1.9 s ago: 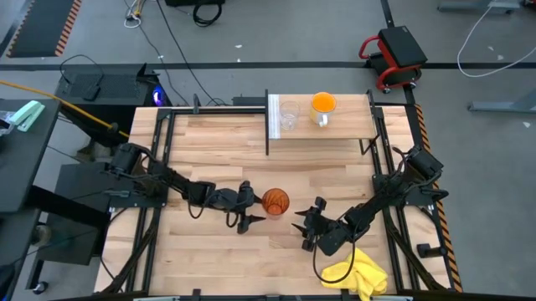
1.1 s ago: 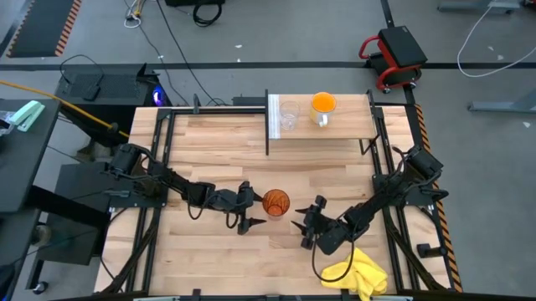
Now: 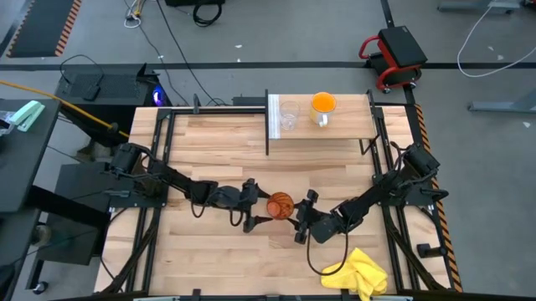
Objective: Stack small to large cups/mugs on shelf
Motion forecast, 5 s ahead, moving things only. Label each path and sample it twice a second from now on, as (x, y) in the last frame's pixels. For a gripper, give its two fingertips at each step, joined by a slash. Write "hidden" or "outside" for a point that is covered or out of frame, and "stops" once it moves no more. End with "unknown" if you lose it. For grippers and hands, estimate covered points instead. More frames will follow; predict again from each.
translucent orange tumbler: (280, 206) (274, 204) (278, 208) (277, 210) (278, 202) (279, 195) (287, 189) (296, 185) stops
robot's left gripper: (273, 200)/(273, 221) (272, 201)/(273, 221) (278, 205)/(278, 226) (279, 205)/(278, 226) (285, 198)/(284, 219) (287, 193)/(287, 212) (296, 187)/(296, 207) (307, 179)/(309, 201) stops
robot's right gripper: (283, 215)/(287, 204) (281, 216)/(284, 205) (279, 216)/(282, 205) (279, 220)/(281, 208) (280, 214)/(283, 203) (293, 209)/(297, 198) (304, 214)/(308, 203) (319, 218)/(322, 210) (323, 207)/(328, 199) (333, 189)/(336, 180) (320, 173)/(324, 164)

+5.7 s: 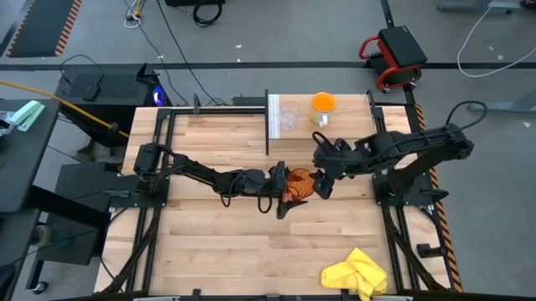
translucent orange tumbler: (299, 185) (299, 184) (299, 184) (300, 184) (301, 184) (302, 184) (306, 181) (311, 175) (326, 159) (330, 144) (331, 137)
robot's left gripper: (307, 180)/(308, 201) (307, 180)/(308, 201) (307, 180)/(308, 201) (307, 180)/(308, 201) (307, 180)/(308, 202) (306, 181)/(307, 202) (306, 182)/(307, 204) (312, 175)/(313, 196) (331, 159)/(333, 180) (340, 144)/(342, 164) (339, 138)/(342, 158)
robot's right gripper: (310, 176)/(316, 167) (310, 177)/(315, 168) (310, 175)/(314, 170) (309, 173)/(309, 172) (311, 173)/(311, 173) (315, 171)/(315, 171) (316, 168)/(316, 168) (323, 161)/(323, 161) (337, 144)/(337, 144) (342, 128)/(342, 128) (345, 119)/(345, 119)

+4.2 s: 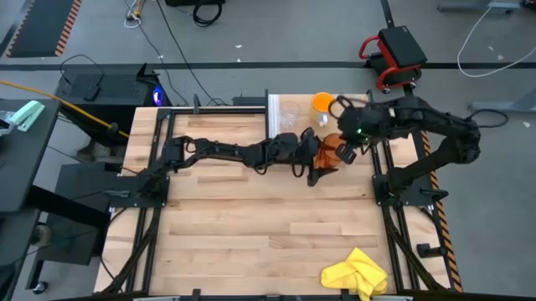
translucent orange tumbler: (330, 151) (331, 139) (331, 135) (331, 137) (332, 137) (333, 138) stops
robot's left gripper: (337, 151)/(339, 172) (340, 140)/(342, 160) (338, 136)/(341, 156) (337, 135)/(340, 154) (337, 135)/(341, 155) (337, 136)/(342, 156) (337, 136)/(342, 156) (337, 138)/(342, 159) (336, 139)/(341, 160) stops
robot's right gripper: (341, 136)/(341, 136) (343, 123)/(343, 123) (345, 119)/(345, 119) (345, 122)/(345, 122) stops

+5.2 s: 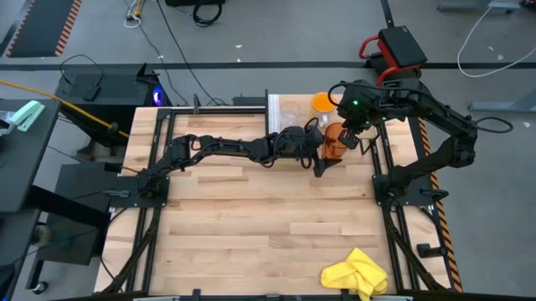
translucent orange tumbler: (336, 140) (336, 140) (338, 139) (343, 133) (349, 120) (353, 115) (356, 112) (355, 111) (354, 109) (356, 104) (356, 102)
robot's left gripper: (337, 144)/(343, 163) (337, 147)/(342, 167) (335, 144)/(341, 163) (335, 144)/(340, 163) (331, 148)/(337, 167) (331, 152)/(337, 171) (331, 161)/(334, 182) (329, 168)/(331, 189) stops
robot's right gripper: (344, 124)/(344, 124) (344, 125)/(344, 125) (347, 123)/(347, 123) (353, 120)/(353, 120) (360, 109)/(360, 109) (369, 102)/(369, 102) (370, 99)/(370, 99) (375, 96)/(375, 96) (368, 96)/(368, 96) (369, 93)/(369, 93) (367, 91)/(370, 90)

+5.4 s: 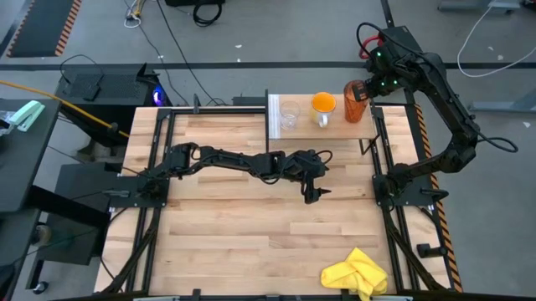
robot's left gripper: (329, 169)/(331, 191) (329, 169)/(331, 191) (328, 170)/(330, 191) (328, 170)/(330, 191) (328, 172)/(331, 194) (329, 178)/(329, 200) (332, 187)/(328, 210) (325, 197)/(316, 222) (320, 188)/(311, 213) (302, 177)/(296, 201) (278, 166)/(276, 190)
robot's right gripper: (366, 91)/(371, 90) (367, 92)/(372, 91) (368, 92)/(372, 91) (375, 96)/(379, 95) (380, 123)/(383, 121) (370, 151)/(372, 149) (339, 176)/(340, 174) (344, 204)/(341, 200) (330, 226)/(328, 221) (324, 221)/(323, 216) (318, 209)/(318, 204)

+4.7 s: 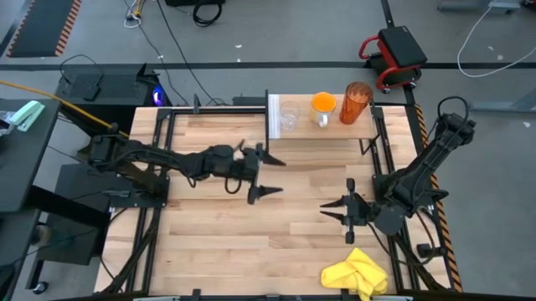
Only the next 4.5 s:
robot's left gripper: (287, 166)/(284, 190) (278, 167)/(276, 189) (279, 167)/(276, 188) (279, 165)/(276, 186) (278, 172)/(277, 178) (278, 174)/(277, 177) (261, 160)/(260, 164) (230, 161)/(229, 167) (223, 160)/(222, 165) (218, 157)/(217, 161)
robot's right gripper: (320, 212)/(321, 207) (318, 208)/(318, 203) (318, 208)/(318, 203) (318, 207)/(318, 202) (317, 206)/(317, 201) (317, 205)/(318, 200) (323, 194)/(323, 193) (359, 169)/(359, 168) (370, 167)/(370, 166) (364, 175)/(364, 174)

